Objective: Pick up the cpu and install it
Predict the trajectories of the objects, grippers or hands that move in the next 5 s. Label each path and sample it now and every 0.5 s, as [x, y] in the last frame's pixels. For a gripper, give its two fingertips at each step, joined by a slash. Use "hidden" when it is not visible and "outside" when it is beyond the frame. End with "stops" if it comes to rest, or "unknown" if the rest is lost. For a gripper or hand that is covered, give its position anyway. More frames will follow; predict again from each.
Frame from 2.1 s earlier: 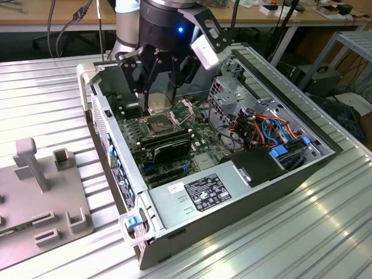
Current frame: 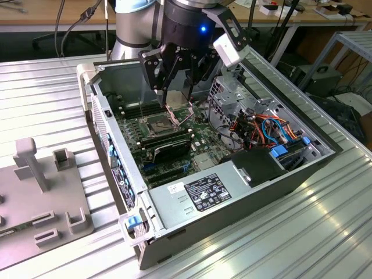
silver square CPU: [176, 100] [177, 100] [177, 99] [177, 99] [179, 98] [181, 96] [183, 95] stops
gripper: [184, 99]/[164, 103] [185, 98]/[164, 103] [186, 98]/[165, 103] [186, 98]/[165, 103] [188, 98]/[168, 102] [193, 97]/[174, 101] [193, 94]/[173, 99] [191, 92]/[171, 96] stops

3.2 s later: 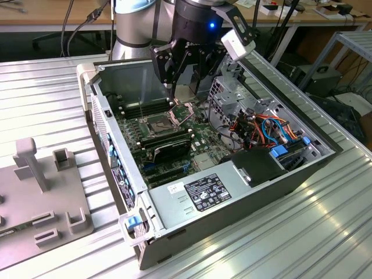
silver square CPU: [184, 94] [183, 94] [183, 93] [182, 93] [182, 92] [180, 90] [176, 88] [172, 88] [170, 89] [169, 91] [169, 93]
gripper: [191, 93]/[172, 97] [190, 91]/[171, 95] [190, 91]/[170, 95] [190, 91]/[170, 95] [189, 90]/[170, 94] [187, 88]/[168, 92] [184, 86]/[165, 90] [180, 86]/[161, 90] [177, 87]/[159, 91] [176, 90]/[158, 93] [176, 91]/[158, 94]

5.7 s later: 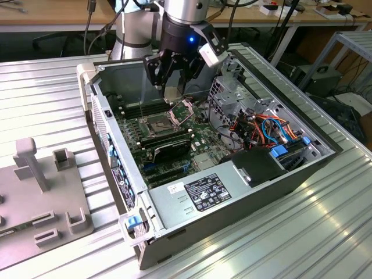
silver square CPU: [172, 95] [171, 97] [170, 99] [168, 101] [167, 101] stops
gripper: [179, 93]/[162, 96] [178, 93]/[161, 97] [177, 97]/[160, 100] [175, 99]/[159, 103] stops

